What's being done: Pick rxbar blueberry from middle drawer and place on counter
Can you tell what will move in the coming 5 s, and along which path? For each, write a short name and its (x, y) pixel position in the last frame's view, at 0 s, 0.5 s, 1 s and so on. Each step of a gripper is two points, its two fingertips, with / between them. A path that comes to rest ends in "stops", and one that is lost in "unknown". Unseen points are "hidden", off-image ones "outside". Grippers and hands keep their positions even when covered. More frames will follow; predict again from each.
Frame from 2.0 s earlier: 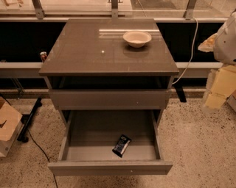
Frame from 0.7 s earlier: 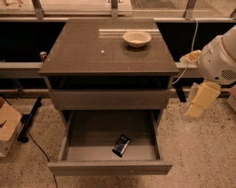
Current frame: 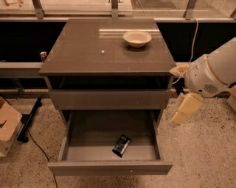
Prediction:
robot gripper with yellow fingers: (170, 72)/(171, 125) (167, 76)/(166, 126) (163, 79)/(159, 128) (157, 86)/(152, 132) (154, 93)/(147, 135) (151, 99)/(142, 139) (145, 104)/(136, 141) (140, 108)/(131, 144) (135, 112)/(126, 146) (130, 115)/(121, 148) (125, 118)/(117, 149)

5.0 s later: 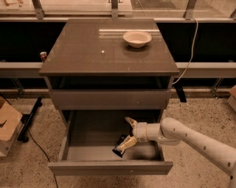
dark blue rxbar blueberry bar: (122, 146) (122, 146) (122, 146) (122, 146) (122, 146) (122, 143) (122, 141) (122, 141) (123, 141) (122, 138) (122, 138)
robot gripper with yellow fingers: (125, 118)/(117, 149) (123, 122)/(115, 152) (122, 126)/(114, 155) (122, 129)/(114, 154) (122, 131)/(114, 153) (119, 134)/(115, 146) (117, 135)/(117, 138) (118, 132)/(115, 140) (119, 129)/(113, 143) (124, 123)/(112, 151) (126, 124)/(111, 153)

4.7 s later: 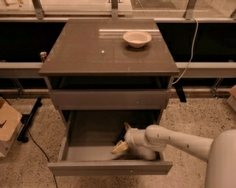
robot gripper with yellow fingers: (125, 123)/(111, 152) (126, 125)/(111, 153) (128, 128)/(113, 153) (128, 130)/(114, 151) (125, 133)/(114, 148) (124, 133)/(115, 147) stops

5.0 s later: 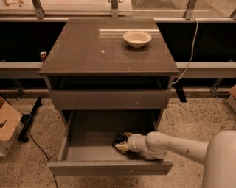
dark blue rxbar blueberry bar: (121, 141) (120, 141) (120, 141) (120, 141) (119, 141) (119, 142) (118, 143) (117, 141) (118, 134) (122, 124) (122, 109)
robot gripper with yellow fingers: (124, 134)/(115, 146) (129, 132)/(113, 155) (129, 132)/(112, 157) (127, 132)/(112, 154) (125, 133)/(112, 152) (124, 134)/(113, 150) (122, 135)/(113, 148) (120, 132)/(113, 147) (120, 124)/(113, 143) (124, 113)/(117, 133) (125, 97)/(117, 119)

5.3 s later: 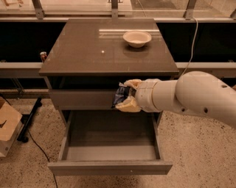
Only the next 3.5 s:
dark blue rxbar blueberry bar: (121, 96) (119, 92) (111, 77) (105, 63) (104, 52) (106, 44) (110, 40) (111, 41)
robot gripper with yellow fingers: (125, 83)/(116, 106) (122, 79)/(113, 102) (113, 64)/(106, 89) (107, 50)/(100, 75) (107, 39)/(100, 63) (109, 31)/(101, 53) (114, 29)/(106, 47) (115, 26)/(106, 47)

